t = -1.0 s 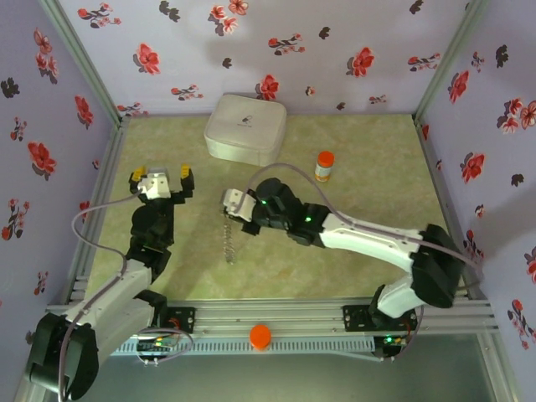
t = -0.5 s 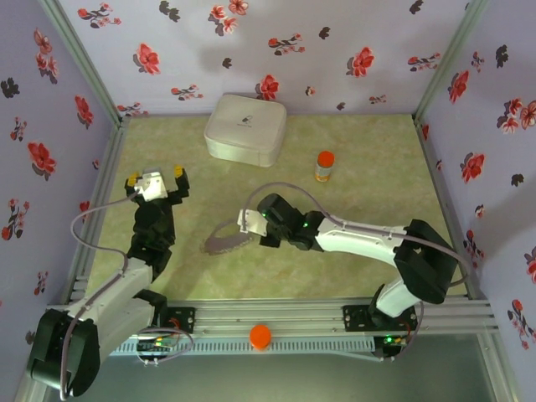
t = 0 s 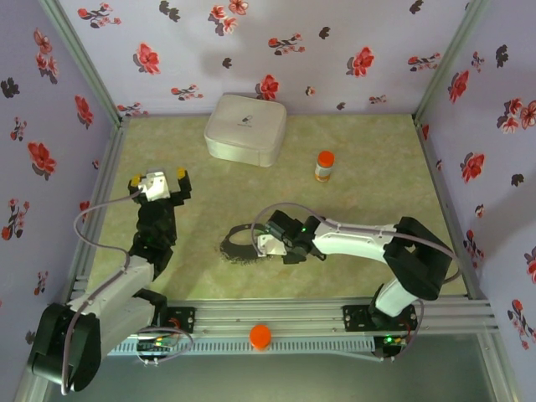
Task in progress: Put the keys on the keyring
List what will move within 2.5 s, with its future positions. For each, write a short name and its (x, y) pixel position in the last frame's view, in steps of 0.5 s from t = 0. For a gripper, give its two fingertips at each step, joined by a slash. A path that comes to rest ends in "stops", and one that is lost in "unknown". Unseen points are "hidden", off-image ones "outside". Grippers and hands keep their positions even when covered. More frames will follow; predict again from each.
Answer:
robot's left gripper: (143, 174)/(177, 168) (145, 174)/(179, 169) (138, 178)/(171, 172) (138, 185)/(170, 181) (143, 198)/(173, 195) (145, 193)/(175, 190)
robot's right gripper: (289, 249)/(289, 244) (296, 225)/(303, 212) (371, 186)/(392, 189) (365, 186)/(386, 189) stops

